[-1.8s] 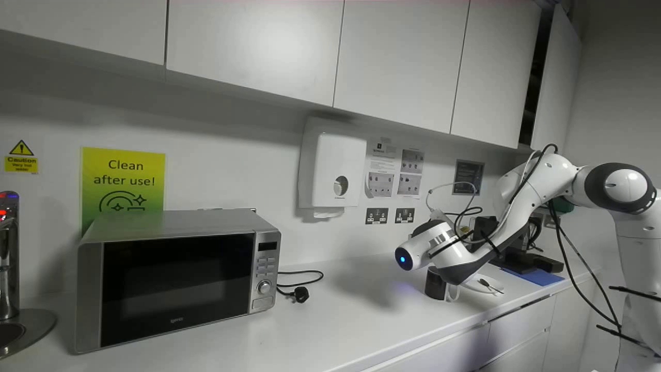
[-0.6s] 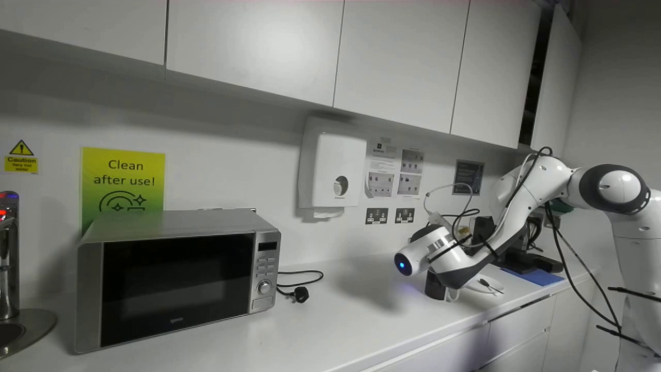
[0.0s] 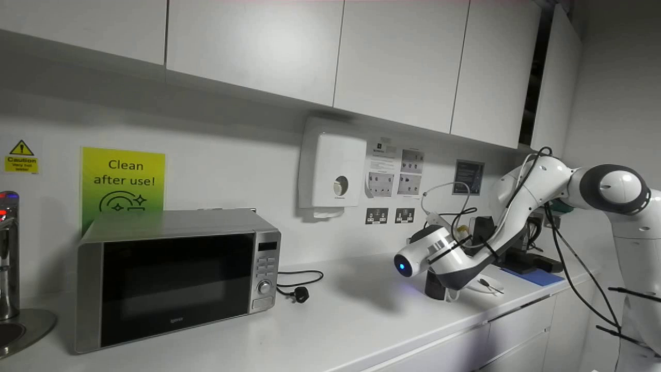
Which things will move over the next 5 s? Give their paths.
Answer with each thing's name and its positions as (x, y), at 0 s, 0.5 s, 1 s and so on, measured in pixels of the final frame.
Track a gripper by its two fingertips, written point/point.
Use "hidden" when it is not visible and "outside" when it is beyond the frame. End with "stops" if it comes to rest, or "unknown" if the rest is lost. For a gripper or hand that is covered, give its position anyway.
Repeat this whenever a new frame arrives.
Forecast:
white and yellow mug: (461, 238) (461, 238) (461, 238) (462, 237) (463, 236) (466, 235) (472, 232) (477, 231) (479, 231) stops
gripper: (453, 231)/(457, 234) (452, 231)/(456, 234) (452, 230)/(455, 233) (451, 227)/(454, 230) (453, 223)/(456, 226) (461, 222)/(463, 225) (471, 222)/(473, 226) (479, 223)/(480, 227) (483, 223)/(484, 227) stops

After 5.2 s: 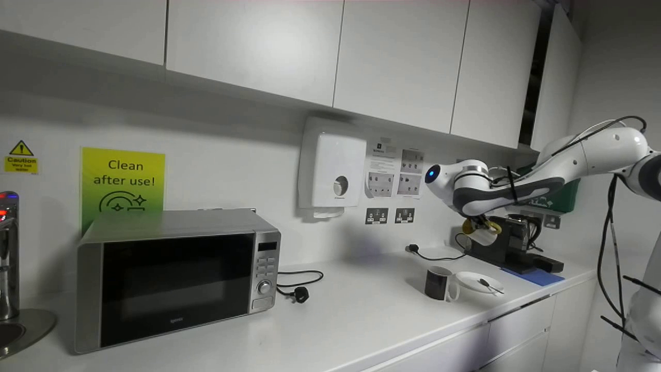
white and yellow mug: (482, 233) (480, 234) (478, 235) (477, 237) (475, 239) (472, 243) (468, 247) (465, 249) (461, 251) (458, 253) (455, 256)
gripper: (487, 224)/(487, 227) (487, 225)/(487, 228) (487, 227)/(487, 230) (487, 229)/(486, 232) (486, 232)/(485, 235) (483, 238)/(482, 241) (481, 244)/(479, 247) (476, 248)/(474, 250) (472, 249)/(470, 251) (468, 252)/(466, 253) (467, 255)/(465, 257)

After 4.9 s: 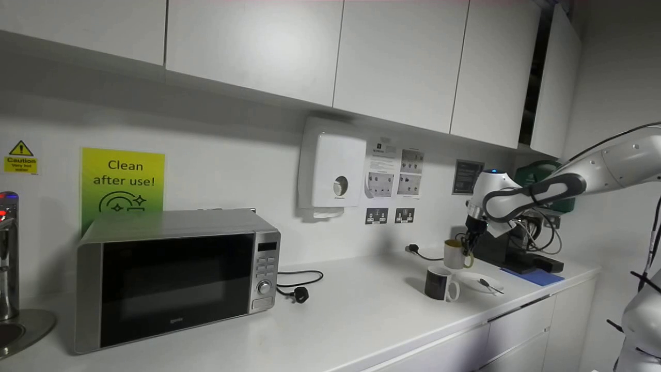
white and yellow mug: (455, 254) (454, 260) (449, 262) (445, 266) (443, 268) stops
gripper: (467, 254)/(465, 255) (466, 260)/(464, 261) (462, 262)/(460, 263) (457, 265)/(455, 266) (455, 269)/(452, 269) (452, 270)/(450, 271) (451, 271)/(449, 272) (451, 268)/(446, 271) (453, 262)/(443, 267) (455, 257)/(444, 261) (462, 253)/(452, 256)

